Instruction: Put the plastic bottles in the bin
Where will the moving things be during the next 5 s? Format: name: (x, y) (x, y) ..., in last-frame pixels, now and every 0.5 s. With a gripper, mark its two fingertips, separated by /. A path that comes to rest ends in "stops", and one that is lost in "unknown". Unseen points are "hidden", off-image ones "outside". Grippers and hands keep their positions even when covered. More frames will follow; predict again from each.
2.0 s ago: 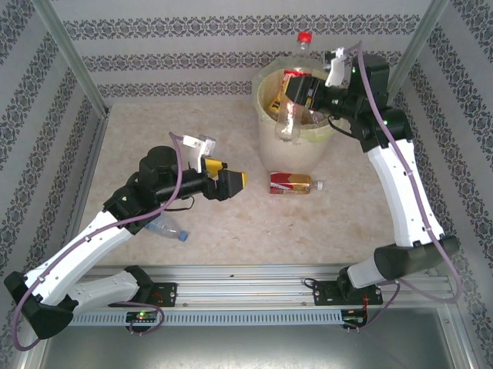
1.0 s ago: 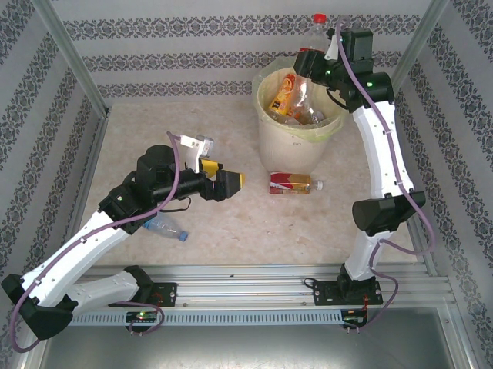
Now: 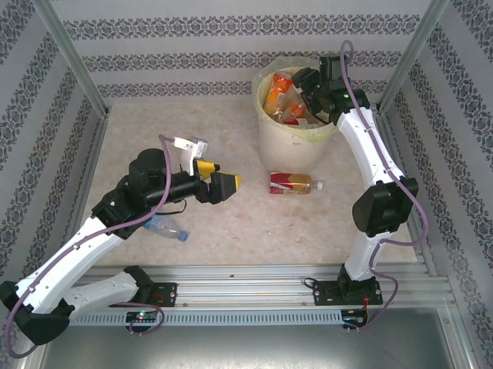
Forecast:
clear bottle with red cap: (304, 101) (305, 105) (305, 110) stops
robot's left gripper: (220, 167)/(239, 176) (221, 168)/(240, 177) (224, 168)/(244, 176) (224, 167)/(244, 175) (223, 167)/(243, 175) (223, 167)/(243, 175) (224, 167)/(244, 175) (225, 168)/(245, 175) (225, 168)/(245, 175) (227, 171)/(247, 182) (235, 179)/(254, 194)
robot's right gripper: (296, 80)/(304, 95) (303, 71)/(320, 90) (305, 86)/(319, 95) (306, 94)/(322, 101) (289, 99)/(305, 104) (305, 92)/(323, 98) (297, 112)/(315, 114) (287, 112)/(301, 112) (282, 109)/(298, 109) (305, 133)/(327, 136) (309, 178)/(325, 194)

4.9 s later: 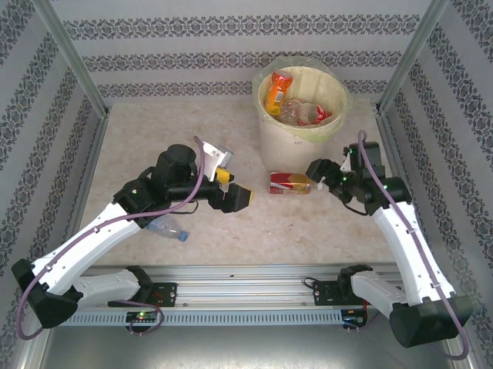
amber bottle with red and gold label: (294, 184) (294, 184) (294, 184) (294, 184) (294, 183) (299, 180) (315, 170) (339, 156) (343, 103) (329, 77) (323, 79)
robot's left gripper: (235, 177)/(253, 192) (237, 182)/(255, 199) (241, 185)/(259, 202) (241, 185)/(260, 202) (240, 185)/(259, 201) (240, 186)/(259, 201) (244, 183)/(262, 197) (253, 166)/(271, 180) (253, 149)/(273, 163) (246, 149)/(267, 161) (240, 153)/(261, 165)
robot's right gripper: (309, 172)/(328, 185) (315, 180)/(323, 202) (319, 174)/(322, 192) (315, 176)/(317, 191) (316, 175)/(317, 186) (319, 175)/(320, 183) (342, 161)/(344, 169) (371, 134)/(377, 141) (385, 73)/(392, 81) (360, 49)/(366, 56) (338, 43)/(345, 49)

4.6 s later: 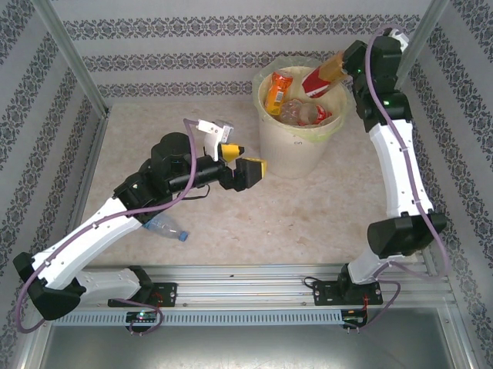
amber bottle with red and gold label: (326, 74) (322, 81) (319, 88) (317, 92) stops
water bottle with blue cap: (163, 225) (163, 225) (163, 225) (163, 225) (163, 225) (163, 225) (163, 225) (163, 225) (164, 224) (170, 215) (189, 188)
robot's left gripper: (244, 149)/(265, 161) (239, 154)/(260, 166) (236, 158)/(257, 170) (231, 163)/(253, 175) (188, 185)/(219, 188) (151, 225)/(178, 211) (152, 233)/(175, 214) (157, 231)/(178, 213) (159, 233)/(178, 218) (168, 223)/(182, 210) (193, 197)/(202, 183)
robot's right gripper: (356, 46)/(362, 52) (333, 47)/(340, 53) (328, 70)/(344, 82) (343, 66)/(361, 77) (313, 107)/(333, 111) (272, 166)/(291, 162) (263, 174)/(282, 168) (261, 174)/(280, 169) (260, 177)/(279, 172) (249, 191)/(265, 190) (221, 199)/(234, 202)

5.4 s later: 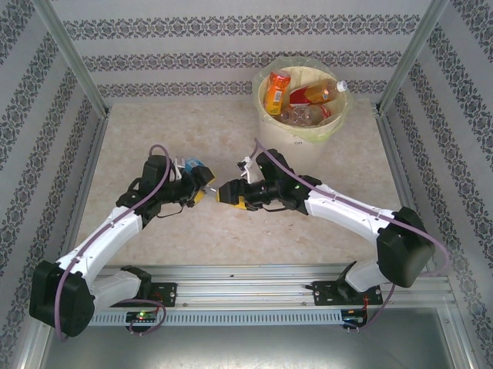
water bottle with blue cap: (203, 178) (206, 175) (210, 173) (213, 170) (226, 153) (263, 108) hidden hidden hidden (275, 97) (278, 102)
robot's left gripper: (207, 190)/(215, 176) (211, 187)/(220, 173) (214, 186)/(223, 172) (218, 184)/(227, 171) (218, 168)/(231, 151) (200, 149)/(215, 137) (199, 160)/(215, 148) (199, 162)/(215, 150) stops
robot's right gripper: (216, 200)/(228, 204) (216, 199)/(225, 202) (218, 201)/(226, 203) (221, 201)/(226, 202) (225, 191)/(230, 192) (252, 139)/(258, 143) (259, 104)/(263, 111) (267, 96)/(270, 107) (264, 87)/(269, 105) (264, 69)/(269, 88) (275, 81)/(282, 99)

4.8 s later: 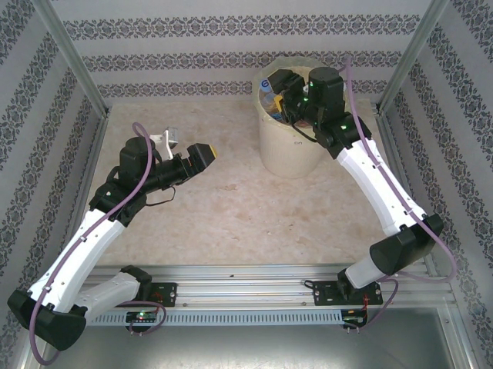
water bottle with blue cap: (275, 101) (283, 103) (285, 103) (285, 103) (285, 103) (285, 103) (285, 102) (289, 99) (295, 95) hidden (289, 100)
robot's left gripper: (199, 164)/(215, 152) (205, 157)/(222, 145) (211, 149)/(227, 140) (207, 151)/(224, 142) (207, 155)/(224, 145) (207, 156)/(224, 147) stops
robot's right gripper: (270, 79)/(275, 97) (285, 78)/(294, 95) (289, 97)/(306, 104) (280, 110)/(299, 111) (280, 107)/(298, 108) (274, 107)/(293, 107) (276, 107)/(294, 106) (280, 108)/(290, 107) (300, 95)/(310, 95) (297, 88)/(307, 87) (282, 96)/(298, 93)

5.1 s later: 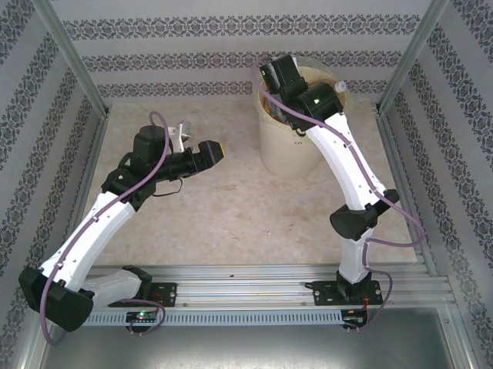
water bottle with blue cap: (289, 100) hidden hidden hidden hidden hidden (296, 91) stops
orange bottle: (277, 92) (277, 92) (278, 89) (280, 87) (281, 84) stops
robot's left gripper: (207, 160)/(224, 150) (207, 160)/(224, 150) (207, 160)/(224, 150) (207, 162)/(224, 152) (207, 162)/(224, 152) (206, 162)/(224, 153) (198, 152)/(219, 150) (174, 157)/(201, 158) (143, 189)/(174, 187) (143, 192)/(173, 193) (139, 187)/(168, 186)
robot's right gripper: (278, 97)/(296, 94) (270, 110)/(281, 108) (257, 121)/(268, 120) (261, 110)/(273, 110) (266, 105)/(280, 106) (261, 105)/(278, 106) (279, 111)/(308, 107) (298, 155)/(328, 150) (323, 183)/(353, 183) (330, 189)/(358, 192) (319, 175)/(345, 175)

